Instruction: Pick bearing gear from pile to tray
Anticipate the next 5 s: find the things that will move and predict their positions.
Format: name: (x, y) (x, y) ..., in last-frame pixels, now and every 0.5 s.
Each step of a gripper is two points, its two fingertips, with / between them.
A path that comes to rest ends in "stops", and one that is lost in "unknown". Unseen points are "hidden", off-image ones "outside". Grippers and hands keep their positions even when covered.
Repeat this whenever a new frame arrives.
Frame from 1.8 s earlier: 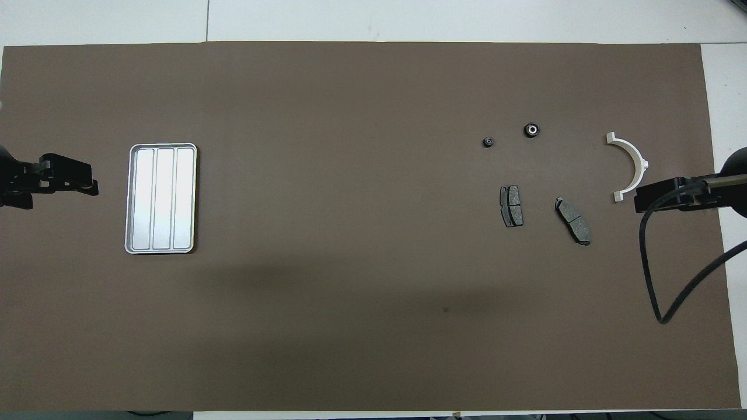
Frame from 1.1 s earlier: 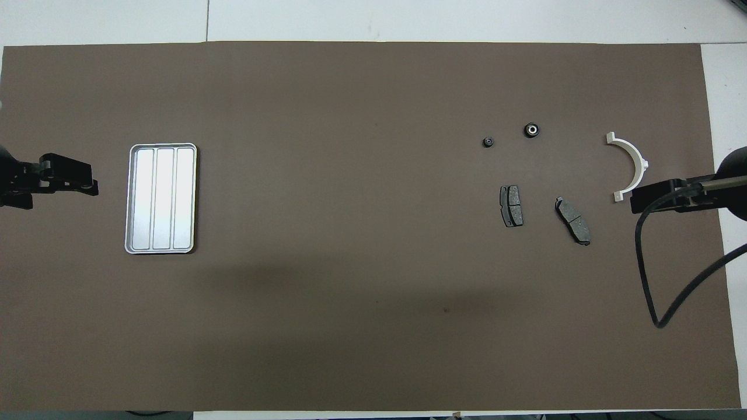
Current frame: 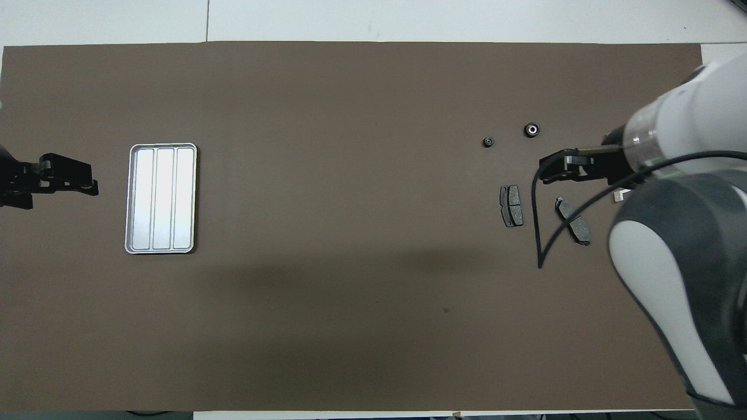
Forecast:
robot's right gripper: (566, 166)/(514, 163) (515, 152)/(473, 149) (507, 135)/(468, 132) (507, 136)/(468, 132) (503, 140)/(468, 134) (501, 141)/(471, 134) (486, 139)/(476, 137) (495, 150)/(485, 147) (418, 166)/(408, 160) (323, 206)/(314, 198) (320, 200)/(312, 194)

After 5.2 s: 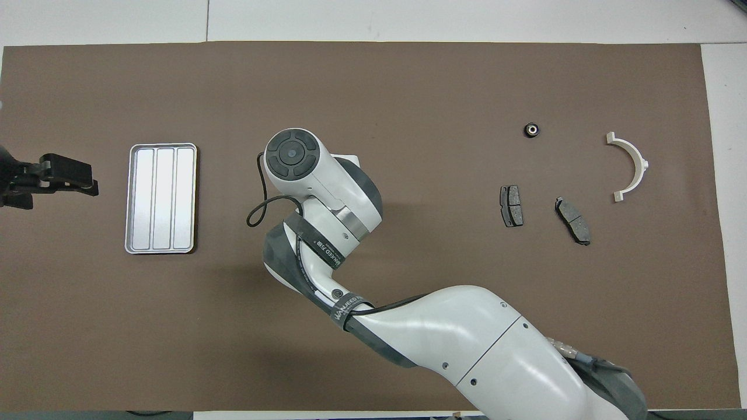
small black bearing gear: hidden hidden (313, 199) (313, 199) (313, 199) (313, 199) hidden hidden hidden (182, 207) (153, 221)
robot's left gripper: (91, 188)/(29, 201) (91, 188)/(29, 201) (91, 188)/(29, 201) (105, 185)/(43, 198) (268, 171)/(221, 184) (319, 173)/(281, 188) (324, 186)/(293, 199) (322, 191)/(300, 200) (303, 192)/(294, 196) (184, 204)/(173, 205) (155, 217)/(145, 218)
robot's right gripper: (320, 199)/(312, 192) (337, 207)/(307, 183) (430, 156)/(388, 137) (536, 116)/(490, 108) (550, 116)/(509, 110) (545, 122)/(506, 118) (550, 134)/(511, 130) (552, 134)/(524, 130) (544, 133)/(529, 131) (549, 141)/(534, 139) (430, 171)/(413, 164)

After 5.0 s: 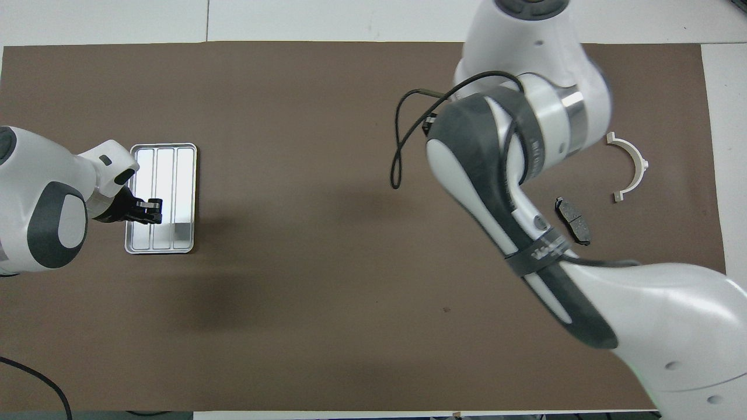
larger black bearing gear: hidden hidden hidden hidden hidden (321, 197) (321, 197) (321, 197) (315, 195) (288, 186) (162, 170)
robot's left gripper: (155, 217)/(145, 217) (160, 226)/(150, 227) (169, 227)/(149, 228) (189, 198)/(147, 205) (208, 191)/(165, 199) (252, 182)/(211, 196) (330, 171)/(293, 188) (334, 181)/(298, 197) (333, 187)/(306, 198) (293, 177)/(279, 182) (167, 162)/(152, 165)
robot's right gripper: (448, 166)/(430, 159) (342, 205)/(327, 196) (330, 203)/(318, 194) (326, 199)/(314, 190) (346, 204)/(317, 183) (404, 167)/(366, 145) (462, 144)/(419, 129) (508, 129)/(462, 120) (590, 129)/(538, 129) (665, 161)/(603, 164) (710, 171)/(641, 177)

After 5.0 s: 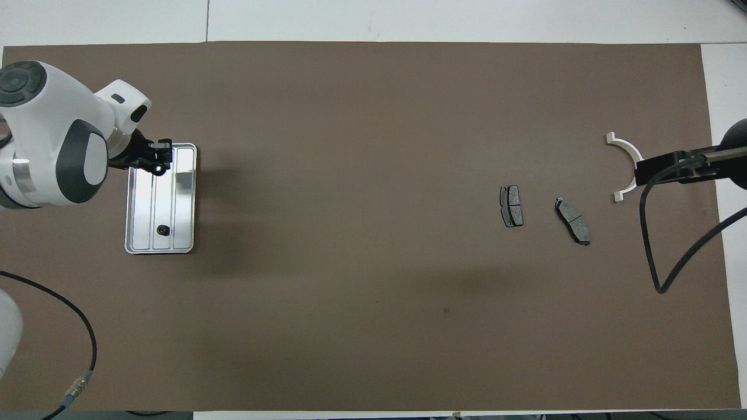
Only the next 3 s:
robot's left gripper: (165, 162)/(149, 165) (165, 172)/(150, 174) (168, 174)/(154, 176) (157, 166)/(114, 173) (115, 190)/(64, 199) (114, 198)/(61, 206) (105, 193)/(52, 202)
robot's right gripper: (710, 172)/(641, 177) (695, 186)/(630, 188) (694, 186)/(629, 188) (702, 183)/(635, 184) stops

